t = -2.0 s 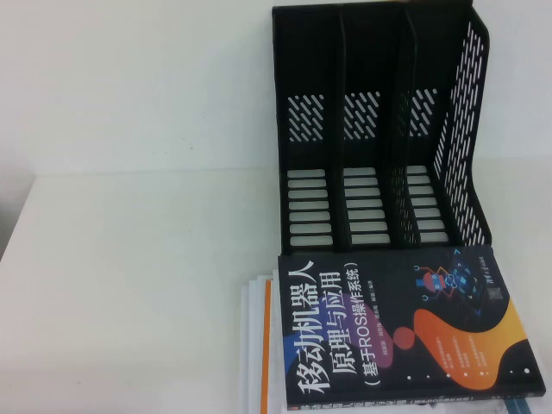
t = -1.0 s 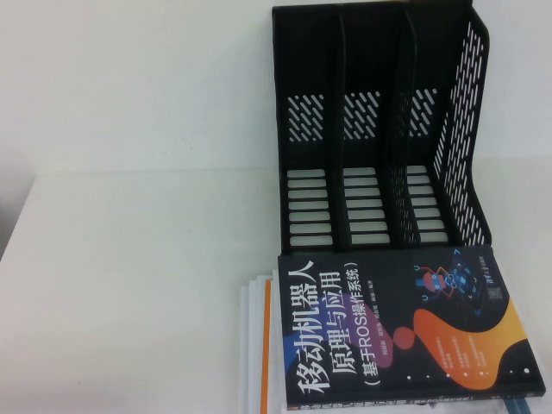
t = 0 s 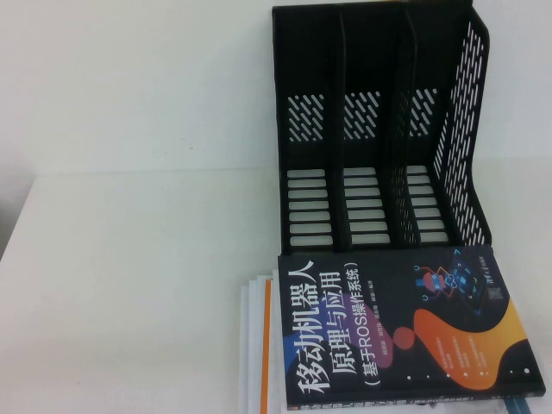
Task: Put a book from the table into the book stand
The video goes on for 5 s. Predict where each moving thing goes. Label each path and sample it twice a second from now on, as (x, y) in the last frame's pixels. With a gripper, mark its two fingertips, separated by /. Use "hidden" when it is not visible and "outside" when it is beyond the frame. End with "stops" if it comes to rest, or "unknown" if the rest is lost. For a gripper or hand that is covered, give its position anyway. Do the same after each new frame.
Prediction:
dark book with orange cover art: (402, 327) (402, 327) (402, 327) (402, 327) (392, 326) (376, 325) (359, 324) (332, 324) (326, 324) stops
robot's left gripper: outside outside (57, 390)/(57, 390) (186, 350)/(186, 350) (196, 296)/(196, 296) (195, 274)/(195, 274) (193, 274)/(199, 269) (205, 307)/(227, 279) (203, 301)/(219, 272) (187, 332)/(203, 301) (203, 334)/(211, 298)
robot's right gripper: outside outside outside outside (540, 327)/(540, 327) (519, 322)/(519, 322) (480, 308)/(480, 308) (443, 305)/(443, 305) (442, 304)/(442, 304) (442, 303)/(442, 303) (439, 297)/(439, 297)

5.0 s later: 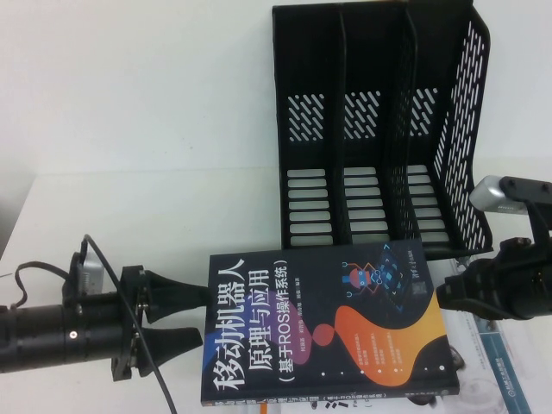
dark book with orange cover art: (324, 324) (325, 321) (326, 318) (322, 263) (311, 129) (241, 28) (247, 78) (278, 128) (286, 137) (295, 147) (295, 145)
robot's left gripper: (203, 334)/(211, 298) (259, 360)/(272, 326) (273, 345)/(275, 338) (270, 289)/(273, 283) (263, 146)/(267, 139) outside (213, 55)/(221, 49) (251, 108)/(260, 104) (255, 132)/(264, 130) (263, 121)/(299, 109) (193, 3)/(194, 3)
robot's right gripper: (439, 297)/(439, 297) (440, 296)/(440, 296) (441, 295)/(441, 295) (450, 306)/(450, 306) (445, 324)/(445, 324) (447, 349)/(447, 349) (452, 327)/(452, 327) (537, 270)/(537, 270) outside outside outside

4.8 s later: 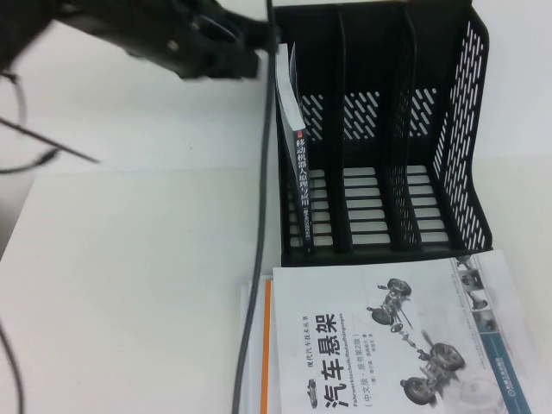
robot's left gripper: (241, 64)/(249, 63) (108, 55)/(109, 55) (59, 235)/(60, 236) (79, 294)/(80, 294) outside outside outside stops

